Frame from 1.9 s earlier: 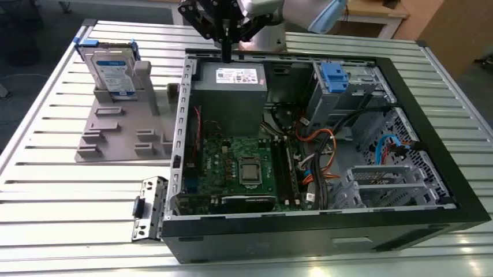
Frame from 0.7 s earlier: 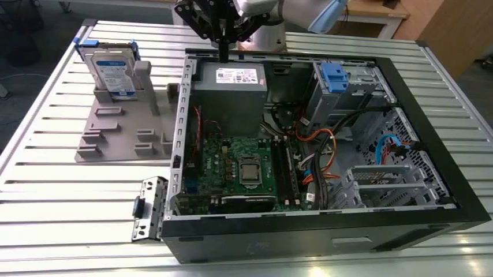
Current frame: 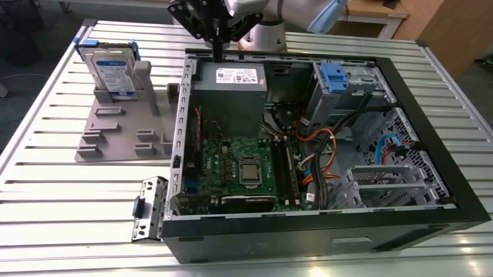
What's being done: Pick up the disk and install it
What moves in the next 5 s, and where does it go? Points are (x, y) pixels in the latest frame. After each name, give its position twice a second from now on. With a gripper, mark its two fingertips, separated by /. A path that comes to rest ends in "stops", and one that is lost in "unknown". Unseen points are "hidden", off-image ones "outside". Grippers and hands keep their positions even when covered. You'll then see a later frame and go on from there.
gripper: (219, 59)/(219, 59) (216, 59)/(216, 59) (213, 59)/(213, 59) (210, 59)/(210, 59) (207, 59)/(207, 59) (205, 59)/(204, 59) (202, 59)/(202, 59) (200, 59)/(200, 59) (197, 59)/(197, 59) (194, 59)/(194, 59) (189, 59)/(189, 59)

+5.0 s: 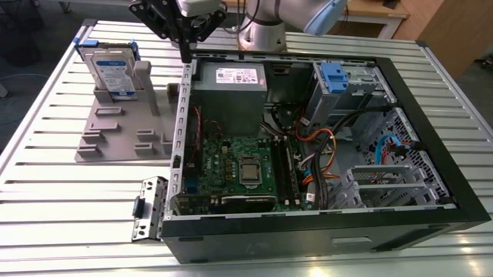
gripper: (189, 59)/(189, 59) (185, 59)/(185, 59) (182, 59)/(182, 59) (178, 59)/(178, 59) (175, 59)/(175, 59) (172, 59)/(172, 59) (168, 59)/(168, 59) (165, 59)/(165, 59) (162, 59)/(161, 59) (158, 59)/(158, 59) (154, 59)/(154, 59)

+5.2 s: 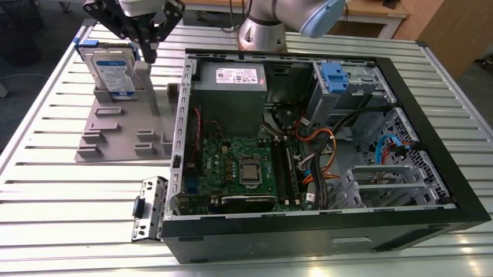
gripper: (152, 59)/(152, 59) (148, 60)/(147, 60) (142, 60)/(142, 60) (139, 60)/(139, 60) (136, 59)/(136, 59) (134, 59)/(134, 59) (132, 59)/(132, 59) (130, 59)/(130, 59) (127, 59)/(127, 59) (124, 59)/(124, 59) (122, 59)/(122, 59)

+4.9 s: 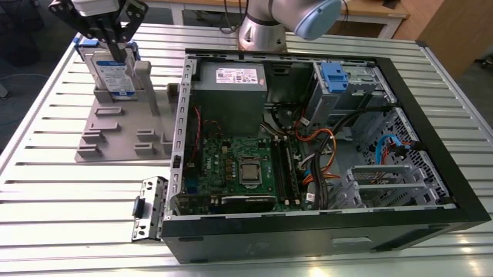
gripper: (122, 59)/(122, 59) (120, 59)/(120, 59) (117, 59)/(117, 59) (115, 57)/(115, 57) (114, 57)/(114, 57) (110, 55)/(110, 55) (109, 54)/(109, 54) (108, 54)/(108, 54) (106, 53)/(106, 53) stops

